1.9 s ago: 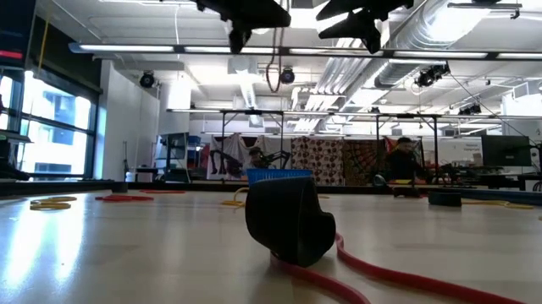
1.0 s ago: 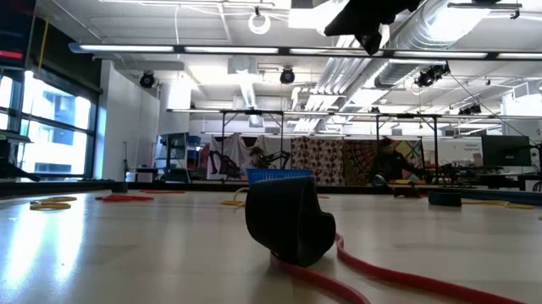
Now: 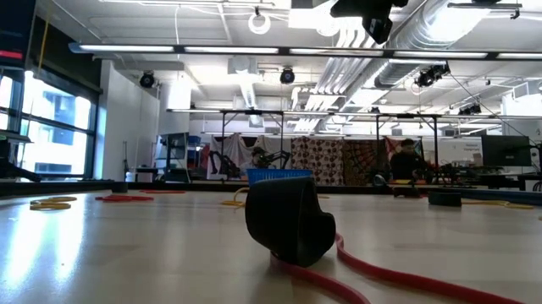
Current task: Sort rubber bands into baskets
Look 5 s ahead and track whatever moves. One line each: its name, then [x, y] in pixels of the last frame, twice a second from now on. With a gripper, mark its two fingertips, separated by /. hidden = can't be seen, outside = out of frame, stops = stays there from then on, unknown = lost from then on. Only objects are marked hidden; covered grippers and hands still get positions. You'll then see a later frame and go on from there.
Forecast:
yellow rubber band: [53, 203] [53, 203] [53, 203] [53, 203] [53, 203] [53, 203] [53, 203] [53, 203] [53, 203] [53, 203] [63, 199]
robot's left gripper: outside outside outside outside [104, 50]/[104, 49] [194, 95]/[194, 95] [174, 113]/[174, 113] [124, 141]/[125, 140] [83, 142]/[98, 138] [48, 164]/[66, 163] [30, 197]/[50, 197]
robot's right gripper: [334, 16]/[334, 16] [333, 18]/[333, 18] [333, 18]/[333, 18] [333, 18]/[333, 18] [338, 55]/[338, 55] [345, 72]/[345, 72] [341, 75]/[341, 75] stops

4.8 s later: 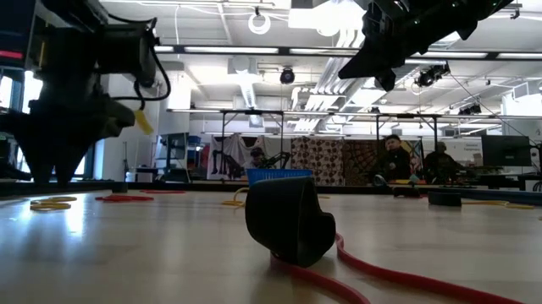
yellow rubber band: [53, 203] [79, 193] [106, 183] [204, 124] [249, 81] [288, 55] [325, 32] [333, 26] [335, 25] [342, 26] [341, 7]
robot's left gripper: [42, 186]/[60, 186] [27, 207]/[40, 207] [101, 185]/[101, 185] [226, 94]/[226, 94] [254, 64]/[254, 64] [294, 37]/[294, 37] [340, 12]/[340, 12] [337, 8]/[337, 8] [336, 9]/[336, 9] [335, 12]/[335, 12] [331, 8]/outside
robot's right gripper: [340, 77]/[340, 77] [340, 77]/[340, 77] [339, 75]/[339, 75] [334, 64]/[335, 68] [326, 36]/[328, 51] [326, 28]/[327, 44] [329, 15]/[327, 33] [338, 3]/[335, 22] [340, 19]/[335, 32] [338, 23]/[338, 23] [346, 9]/[346, 10]

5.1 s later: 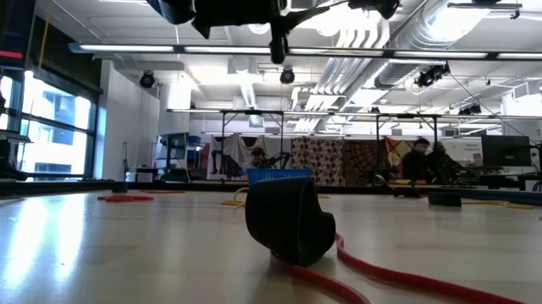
yellow rubber band: [340, 3] [428, 13] [498, 20] hidden hidden hidden hidden hidden hidden hidden hidden
robot's left gripper: [329, 8]/outside [322, 18]/outside [321, 21]/[322, 1] [321, 22]/[322, 2] [321, 22]/[322, 2] [321, 22]/[322, 2] [320, 25]/[321, 6] [317, 30]/[319, 12] [302, 28]/[303, 23] [295, 34]/[295, 34] [294, 42]/[294, 42]
robot's right gripper: [354, 5]/[354, 5] outside outside outside outside outside outside outside outside [361, 83]/[361, 83] [352, 121]/[352, 121]

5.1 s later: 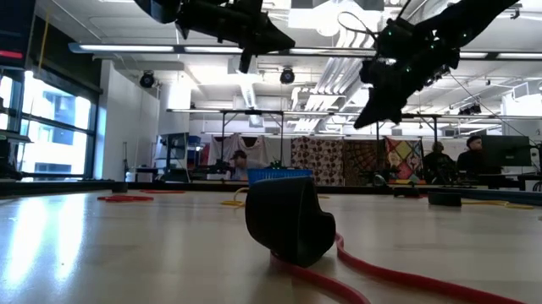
wide black rubber band: [406, 192] [406, 192] [406, 192] [402, 188] [361, 154] [310, 129] [286, 151] [282, 168] hidden hidden hidden
robot's left gripper: [294, 44]/[294, 44] [296, 41]/[296, 41] [296, 45]/[296, 45] [292, 55]/[292, 55] [279, 61]/[279, 61] [247, 56]/[247, 56] [239, 64]/[239, 64] [238, 64]/[238, 64] [238, 67]/[238, 67] [238, 67]/[238, 67] [236, 73]/[236, 73]
robot's right gripper: [356, 128]/[356, 128] [394, 157]/[399, 158] [407, 191]/[416, 190] [405, 190]/[406, 190] [372, 158]/[372, 158] [310, 125]/[310, 125] [286, 154]/[286, 154] [286, 170]/[286, 170] [281, 178]/[283, 179] [278, 178]/[287, 182] [268, 145]/[276, 148]

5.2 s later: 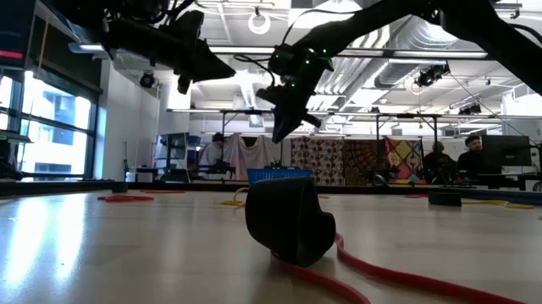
yellow rubber band: [261, 199] [261, 199] [261, 199] [261, 198] [265, 191] [268, 183] [333, 124] [443, 56] hidden hidden hidden
robot's left gripper: [235, 73]/[235, 73] [215, 37]/[215, 37] [205, 42]/[205, 42] [206, 42]/[206, 42] [206, 43]/[206, 43] [206, 44]/[206, 44] [206, 44]/[206, 44] stops
robot's right gripper: [276, 140]/[276, 140] [263, 132]/[263, 132] [276, 164]/[284, 170] [290, 199]/[296, 201] [295, 206]/[296, 206] [290, 155]/[290, 155] [324, 82]/[324, 82] outside outside outside outside

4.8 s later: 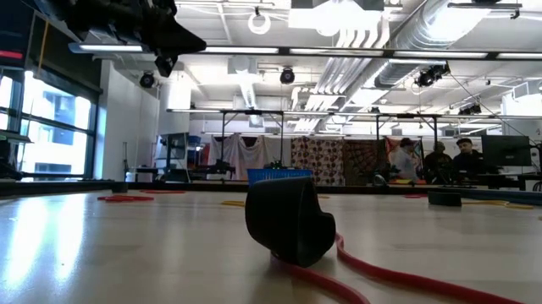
robot's left gripper: [206, 46]/[206, 46] [206, 49]/[206, 49] [206, 50]/[206, 50] [205, 50]/[205, 50] [205, 51]/[205, 51] [205, 54]/[205, 54] [205, 55]/[205, 55] [205, 56]/[205, 56] [200, 69]/[200, 69] stops

